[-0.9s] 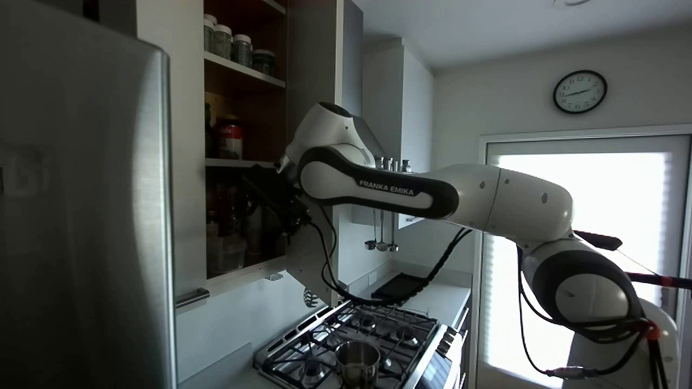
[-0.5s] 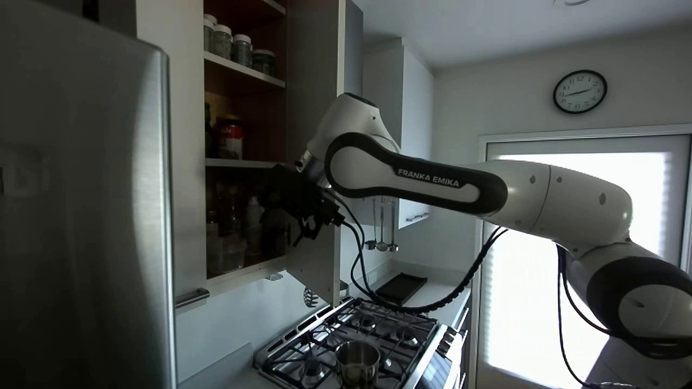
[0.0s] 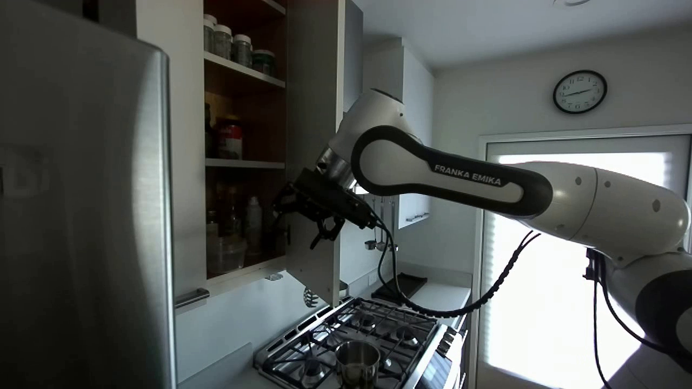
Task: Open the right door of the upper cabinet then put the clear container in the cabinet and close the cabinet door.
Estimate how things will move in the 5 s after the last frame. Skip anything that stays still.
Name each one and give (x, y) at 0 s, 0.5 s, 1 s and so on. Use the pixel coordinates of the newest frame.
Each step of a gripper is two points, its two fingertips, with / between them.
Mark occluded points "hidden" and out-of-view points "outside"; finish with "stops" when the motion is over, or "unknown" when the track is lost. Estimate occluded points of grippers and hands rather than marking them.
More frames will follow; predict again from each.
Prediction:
white cabinet door: (314, 143) (314, 143) (314, 143) (314, 143) (310, 144) (302, 146) (295, 148) (283, 147) (265, 144) (256, 142) (254, 141)
gripper: (311, 245)/(276, 226) (314, 240)/(281, 217) (323, 240)/(289, 222) (351, 229)/(321, 224) (351, 215)/(327, 215) (335, 216)/(311, 214) (308, 226)/(284, 215) (262, 231)/(235, 215) (253, 235)/(226, 219) (288, 219)/(261, 210) (322, 203)/(297, 199)

